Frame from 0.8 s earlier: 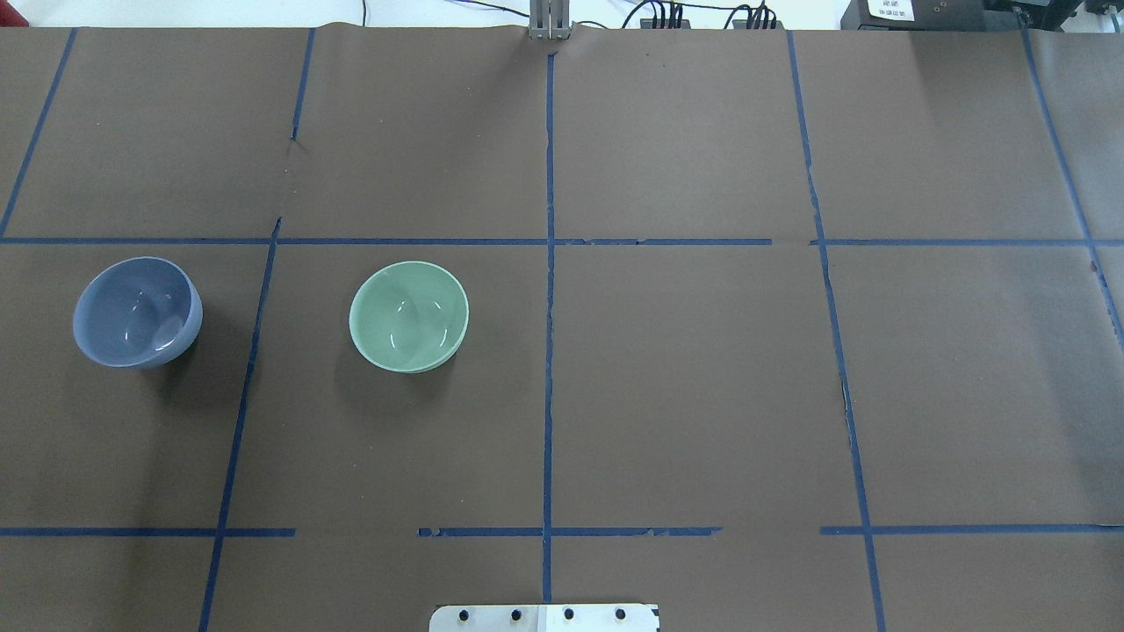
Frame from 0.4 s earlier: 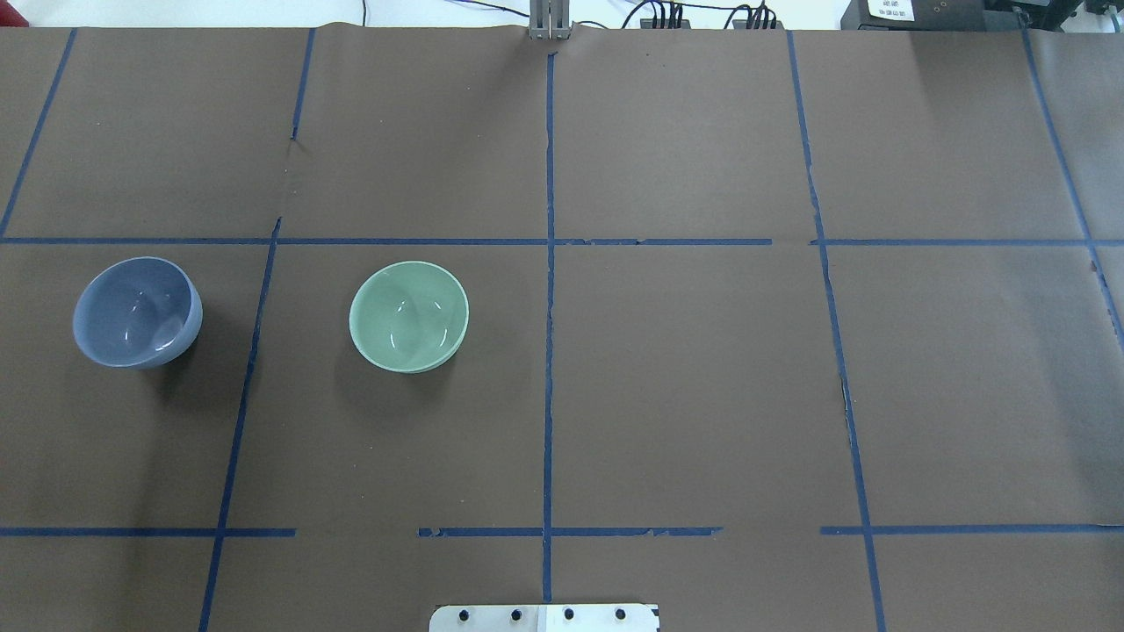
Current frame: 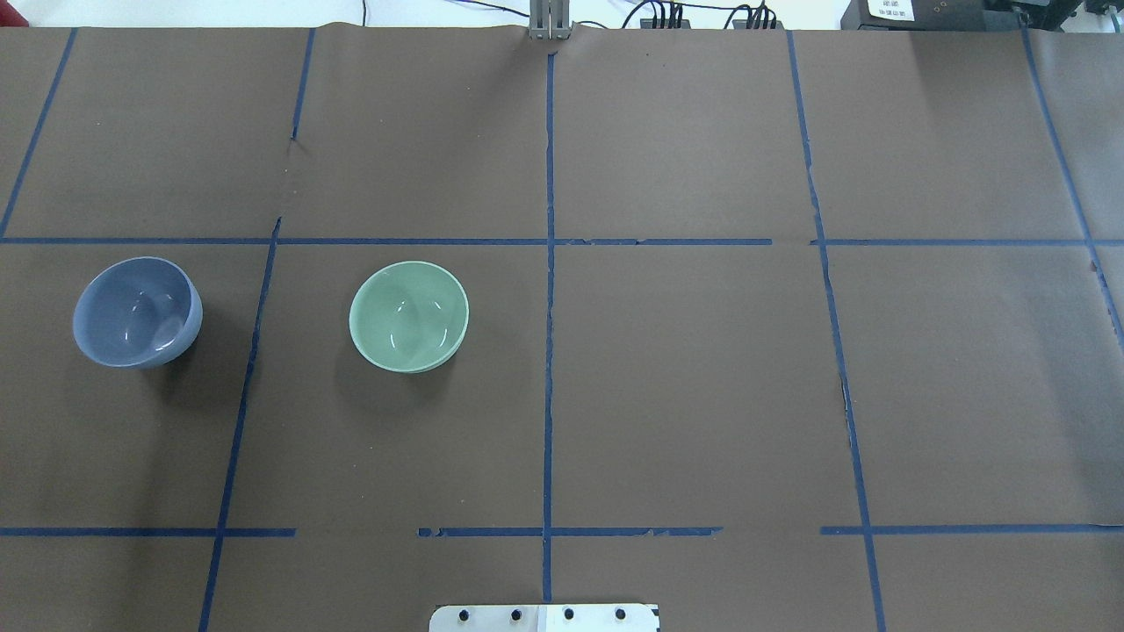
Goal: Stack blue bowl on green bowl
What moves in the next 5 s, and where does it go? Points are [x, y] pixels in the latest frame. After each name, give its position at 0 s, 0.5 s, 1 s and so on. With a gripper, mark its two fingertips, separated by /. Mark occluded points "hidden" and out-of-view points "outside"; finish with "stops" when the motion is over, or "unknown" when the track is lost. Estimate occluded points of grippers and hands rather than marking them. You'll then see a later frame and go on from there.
blue bowl: [137, 312] [137, 312] [137, 312] [137, 312] [150, 299] [163, 286] [214, 271] [340, 264] [395, 295] [406, 306] [406, 309]
black robot gripper: outside outside outside [106, 298]/[48, 311] [111, 293]/[71, 302] [117, 288]/[93, 294] [164, 282]/[152, 285] [290, 286]/[280, 290] [347, 319]/[336, 323] [347, 318]/[328, 326] [305, 291]/[262, 306]

